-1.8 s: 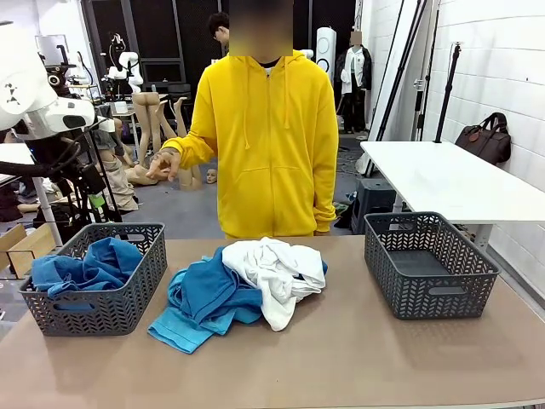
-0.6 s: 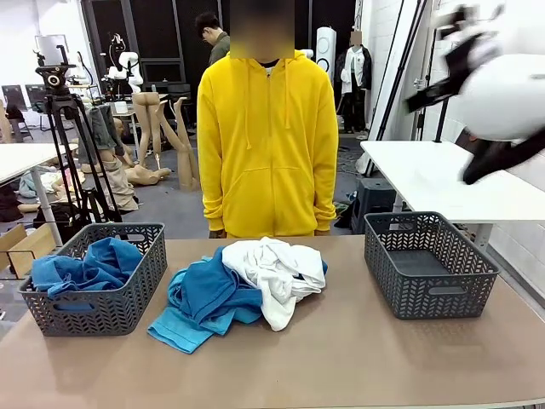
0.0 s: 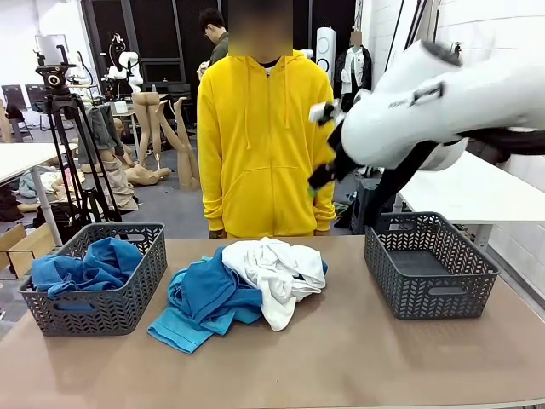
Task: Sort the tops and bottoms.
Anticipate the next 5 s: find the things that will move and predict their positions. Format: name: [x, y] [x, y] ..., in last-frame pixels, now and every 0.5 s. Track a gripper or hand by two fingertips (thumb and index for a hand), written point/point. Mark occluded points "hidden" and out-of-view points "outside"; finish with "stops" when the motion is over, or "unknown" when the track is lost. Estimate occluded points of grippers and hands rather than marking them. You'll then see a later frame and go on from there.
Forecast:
white garment: [274, 274] [274, 274] [274, 274] [274, 274] [274, 275] [274, 276] [274, 276] [275, 275] [275, 270] [274, 250] [282, 209]
robot's right gripper: [338, 179]/[312, 191] [340, 224]/[316, 237] [332, 219]/[308, 232] [291, 239]/[268, 250] [285, 247]/[262, 257] [284, 252]/[260, 264] [278, 254]/[261, 263] [271, 258]/[266, 261] [277, 244]/[274, 245] [278, 194]/[275, 196] [278, 123]/[275, 125]

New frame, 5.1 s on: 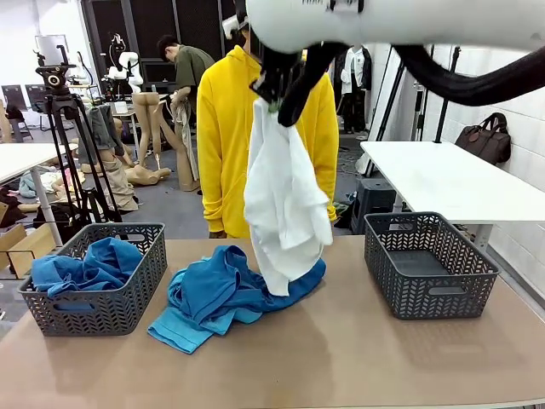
white garment: [284, 199] [273, 159] [273, 153] [275, 156] [276, 157] [277, 158] [207, 156] [119, 153] [124, 194] [127, 210] [113, 215]
hand on the left: [224, 248]/[219, 257] [224, 248]/[219, 257] [191, 223]/[181, 229] [151, 191]/[134, 193] [137, 180]/[118, 180] [141, 181]/[123, 181] [144, 181]/[126, 181] [146, 181]/[129, 181] [150, 182]/[132, 182] stops
robot's right gripper: [279, 108]/[276, 110] [277, 60]/[273, 62] [276, 63]/[272, 65] [276, 63]/[272, 65] [276, 63]/[272, 65] [276, 63]/[272, 65] [231, 82]/[227, 83] [130, 49]/[125, 47] [105, 84]/[100, 82] [122, 136]/[118, 134] [69, 161]/[64, 159]

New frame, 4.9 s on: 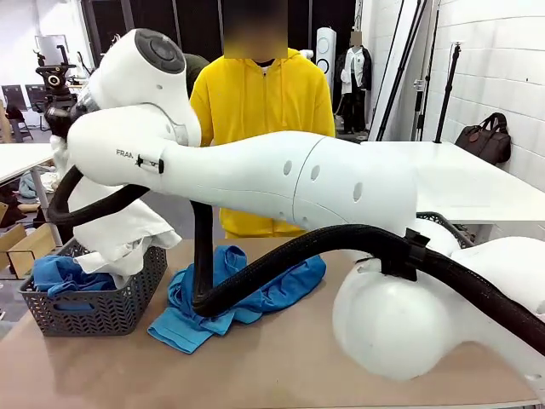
white garment: [112, 215] [116, 215] [116, 215] [114, 214] [104, 222] [97, 235] [102, 247] [107, 259] stops
robot's right gripper: [74, 151]/[69, 149] [80, 148]/[76, 145] [80, 148]/[75, 145] [82, 141]/[78, 138] [82, 126]/[79, 122] [68, 189]/[66, 185] [109, 231]/[107, 228] [122, 268]/[120, 265] [114, 257]/[111, 254] [114, 260]/[107, 253] [120, 252]/[95, 233]

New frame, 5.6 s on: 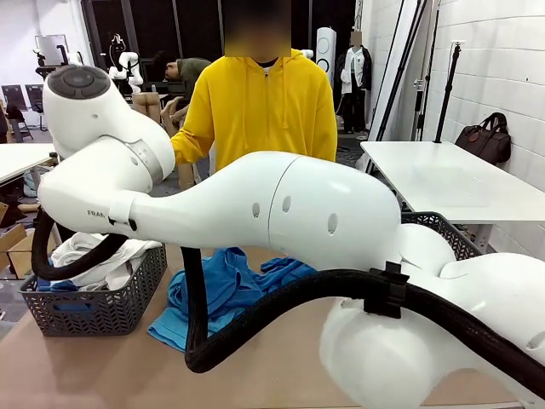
hand on the left: [155, 183]/[138, 184] [155, 183]/[138, 184] [154, 183]/[137, 184] [151, 183]/[135, 183] [151, 183]/[135, 183] [151, 183]/[135, 183] [152, 183]/[136, 183] [154, 183]/[138, 183] [168, 191]/[153, 192] [189, 203]/[175, 206] [215, 235]/[210, 244]
robot's left gripper: outside outside outside [27, 192]/outside [66, 204]/[24, 204] [77, 206]/[36, 205] [153, 244]/[120, 233] [194, 247]/[163, 236] [199, 249]/[168, 239] [226, 253]/[197, 243] [232, 262]/[204, 252]
robot's right gripper: [114, 217]/[79, 193] [113, 212]/[77, 188] [124, 212]/[86, 192] [228, 147]/[184, 145] [246, 148]/[201, 145] [263, 140]/[219, 138] [376, 162]/[328, 154] [416, 205]/[367, 191] [410, 188]/[362, 174] [444, 179]/[398, 175] [439, 172]/[392, 166]

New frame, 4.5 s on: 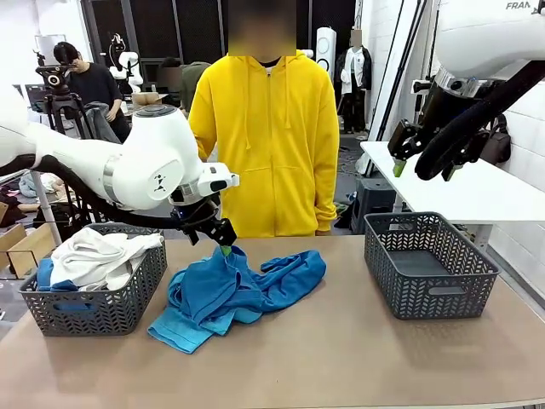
dark blue T-shirt: [247, 282] [247, 282] [247, 282] [247, 282] [247, 283] [246, 279] [239, 259] [233, 215] [230, 176] [215, 162] [228, 172]
hand on the left: [189, 203]/[175, 206] [215, 235]/[210, 244] [223, 247]/[218, 257] [224, 248]/[219, 257] [224, 248]/[219, 257] [224, 248]/[219, 257] [224, 248]/[219, 257] [224, 248]/[219, 257] outside outside outside
robot's left gripper: [226, 253]/[197, 243] [232, 262]/[204, 252] [236, 265]/[208, 256] [231, 271]/[211, 264] [225, 270]/[218, 268] [225, 260]/[223, 260] [222, 224]/[220, 224] [232, 147]/[229, 146] [239, 82]/[235, 81] [233, 59]/[229, 58] [236, 69]/[232, 68]

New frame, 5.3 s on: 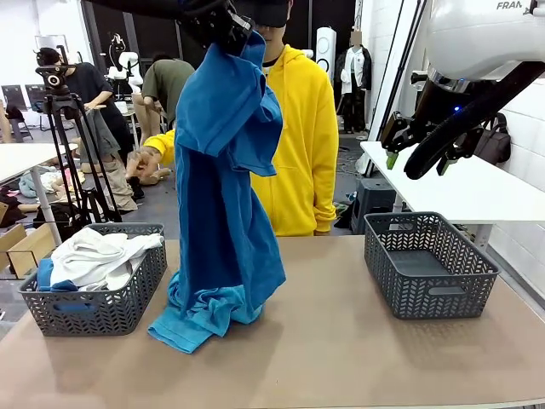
dark blue T-shirt: [227, 172] [225, 172] [226, 172] [224, 167] [168, 146] [99, 120] [58, 132] [65, 179] [70, 193] [75, 216] [77, 239]
hand on the left: [143, 180]/[126, 178] [128, 178]/[107, 172] [136, 182]/[117, 179] [145, 183]/[127, 181] [147, 183]/[130, 181] [147, 183]/[131, 181] [147, 184]/[128, 182] stops
robot's left gripper: [236, 68]/[232, 67] [236, 68]/[232, 67] [236, 68]/[232, 67] [235, 67]/[231, 66] outside outside [42, 34]/[38, 33] [67, 120]/[64, 120] [69, 120]/[66, 120] [79, 170]/[75, 170] [92, 214]/[89, 215]

